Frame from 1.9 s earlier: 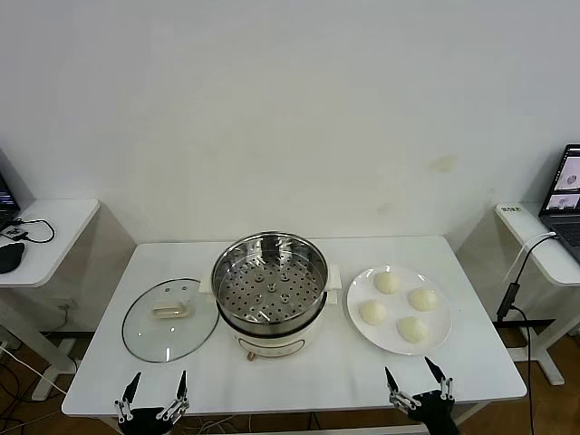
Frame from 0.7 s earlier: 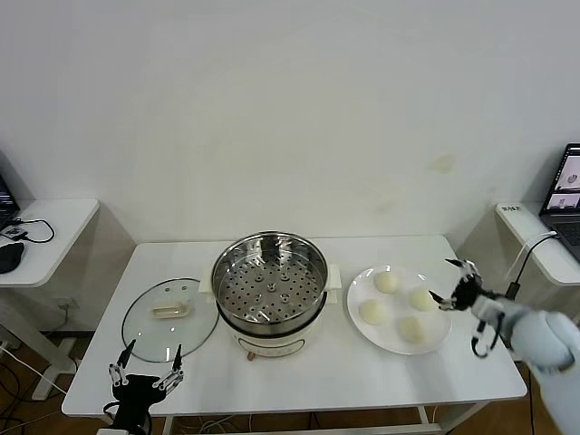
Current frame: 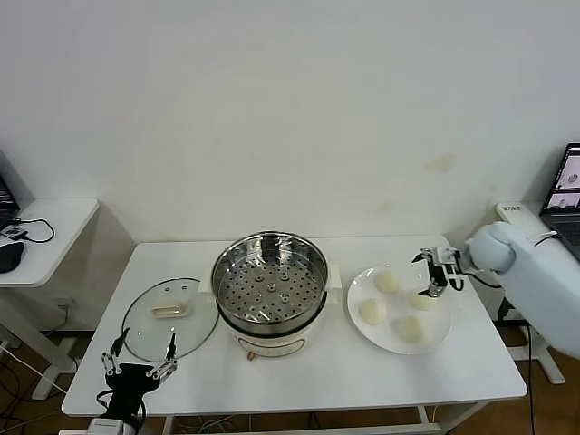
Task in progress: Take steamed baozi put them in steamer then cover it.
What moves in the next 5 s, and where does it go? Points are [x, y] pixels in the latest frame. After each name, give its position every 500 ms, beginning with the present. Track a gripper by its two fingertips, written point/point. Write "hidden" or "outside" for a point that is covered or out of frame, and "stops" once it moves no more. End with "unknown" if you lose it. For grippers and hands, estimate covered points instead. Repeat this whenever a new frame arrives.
white baozi: [387, 282] [387, 282] [387, 282] [385, 281] [388, 277] [396, 260] [366, 217] [304, 229] [285, 244] [266, 259] [266, 257]
robot's left gripper: [130, 330]/[175, 335] [125, 329]/[170, 334] [122, 328]/[167, 334] [122, 330]/[167, 335] [123, 329]/[168, 334] [127, 325]/[171, 331] [126, 319]/[171, 325] [118, 316]/[163, 322] [112, 317]/[159, 321] stops
robot's right gripper: [415, 264]/[419, 294] [404, 263]/[408, 291] [391, 268]/[396, 294] [387, 272]/[390, 291] [391, 270]/[395, 289] [395, 247]/[400, 267] [359, 205]/[366, 227] [295, 220]/[307, 240] [267, 239]/[283, 255] [259, 251]/[278, 263] [256, 242]/[283, 259]

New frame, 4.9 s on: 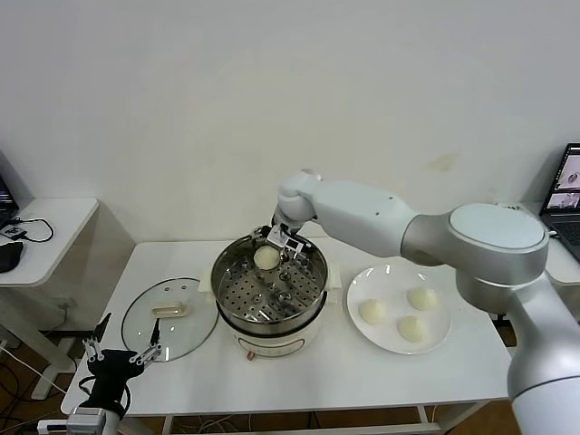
white baozi: [372, 312] [372, 312] [372, 312] [372, 312] [372, 312] [372, 312] [372, 312] [379, 298] [367, 265] [325, 242] [264, 258]
robot's left gripper: [113, 315]/[160, 319] [114, 308]/[160, 314] [118, 303]/[164, 311] [115, 308]/[160, 315] [112, 311]/[157, 317] [111, 313]/[156, 318] [111, 313]/[156, 319] [111, 310]/[156, 316] [116, 304]/[161, 311] [111, 303]/[156, 309] [104, 296]/[151, 302]
robot's right gripper: [256, 245]/[283, 261] [279, 220]/[302, 246] [365, 236]/[379, 268] [390, 275]/[400, 307] [379, 291]/[388, 322] [373, 296]/[381, 325] [372, 302]/[378, 324] [377, 293]/[382, 313] [377, 248]/[382, 270] [316, 223]/[320, 246] [262, 250]/[264, 273]

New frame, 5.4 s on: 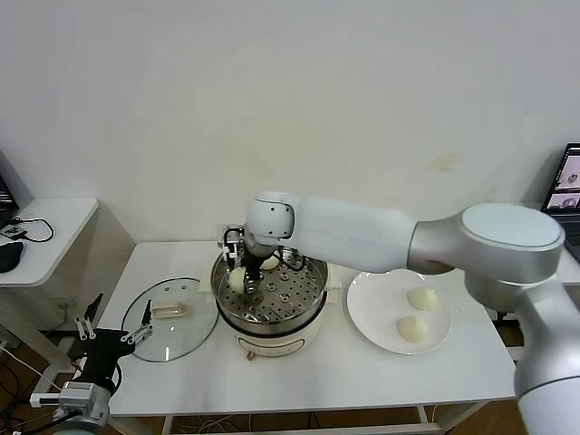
white baozi: [411, 329] [411, 329] [411, 329] [411, 329] [411, 329] [411, 329] [411, 329] [411, 329] [415, 321] [395, 295] [358, 256]
robot's left gripper: [105, 296]/[151, 301] [105, 296]/[151, 302] [104, 295]/[151, 301] [111, 294]/[157, 301] [116, 299]/[162, 307] [111, 303]/[156, 310] [108, 305]/[153, 312] [107, 306]/[153, 313] [107, 306]/[152, 313] [109, 302]/[155, 309] [106, 300]/[152, 307]
robot's right gripper: [244, 269]/[246, 292] [242, 273]/[242, 295] [255, 255]/[259, 287] [323, 239]/[334, 272] [406, 271]/[419, 305] [425, 305]/[436, 338] [416, 311]/[424, 342] [411, 315]/[417, 341] [412, 316]/[418, 337] [414, 281]/[419, 302] [377, 223]/[382, 246]

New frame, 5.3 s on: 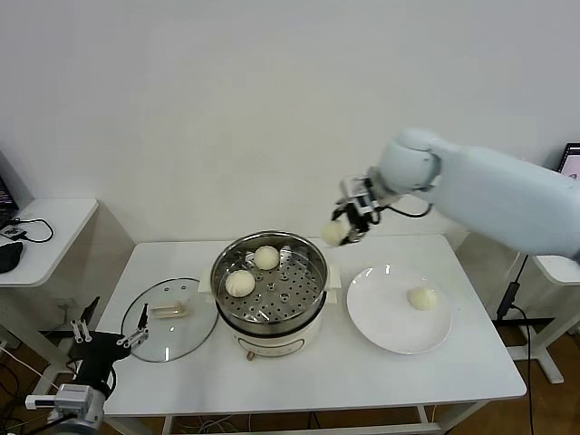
white baozi: [335, 233] [282, 273] [266, 297] [265, 305] stops
white baozi: [422, 298] [422, 298] [422, 298] [422, 298] [422, 298] [422, 298] [422, 298] [422, 298] [422, 298] [422, 297] [420, 282]
robot's right gripper: [328, 224]/[336, 246] [274, 266]/[290, 285] [259, 290]/[279, 305] [254, 300]/[277, 312] [253, 290]/[285, 308] [291, 250]/[318, 276] [389, 247]/[402, 280] [430, 271]/[438, 302] [429, 282]/[433, 311] [426, 288]/[427, 309] [424, 273]/[425, 293]

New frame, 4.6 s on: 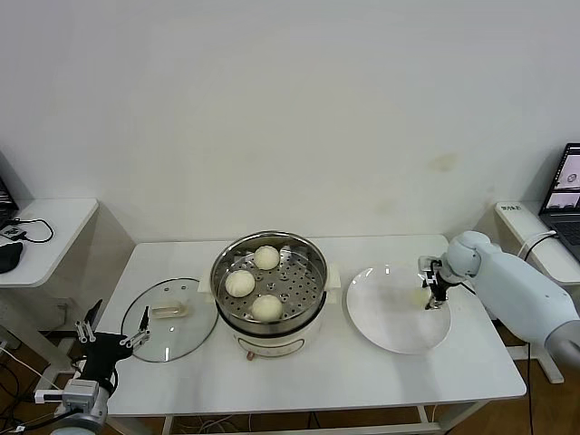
white baozi: [422, 297] [415, 272] [382, 235] [324, 242] [292, 265] [297, 277] stops
robot's left gripper: [104, 301]/[149, 308] [110, 300]/[154, 307] [115, 297]/[159, 304] [108, 297]/[153, 304] [104, 297]/[149, 303] [103, 296]/[148, 302] [103, 296]/[149, 302] [104, 294]/[150, 300] [113, 295]/[157, 302] [126, 297]/[160, 316] [146, 301]/[158, 325]
robot's right gripper: [426, 289]/[427, 309] [422, 265]/[424, 285] [386, 220]/[389, 243] [322, 229]/[323, 254] [299, 253]/[299, 276] [303, 267]/[302, 290] [305, 253]/[304, 285] [315, 225]/[307, 259] [343, 196]/[316, 223] [458, 229]/[418, 236] [504, 292]/[461, 290]

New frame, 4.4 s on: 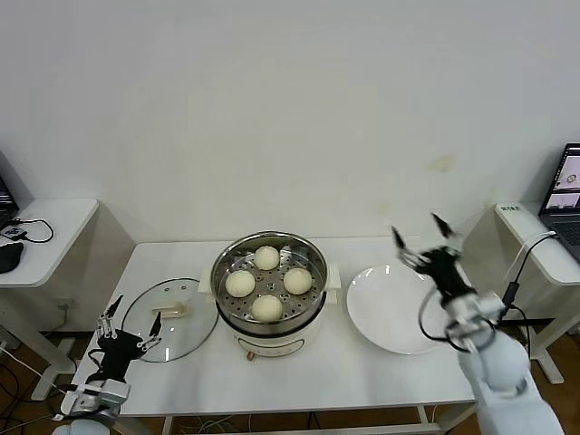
glass lid with cream handle: [170, 320] [170, 320] [170, 320] [170, 320] [170, 320] [171, 315] [169, 314] [156, 308] [139, 295] [148, 278] [196, 273]
robot's left gripper: [124, 298]/[161, 313] [142, 301]/[158, 325] [157, 294]/[163, 318] [159, 287]/[164, 310] [158, 279]/[164, 302] [161, 279]/[166, 299] [162, 288]/[163, 294] [153, 283]/[154, 285] [127, 267]/[129, 269] [129, 240]/[130, 243] [191, 242]/[192, 244]
robot's right gripper: [434, 213]/[396, 224] [498, 283]/[456, 283] [520, 316]/[475, 311] [524, 327]/[479, 321] [521, 332]/[476, 326] [520, 334]/[475, 328] [515, 335]/[471, 329] [509, 333]/[465, 328] [497, 330]/[454, 328] [487, 328]/[445, 327] [475, 327]/[433, 327]

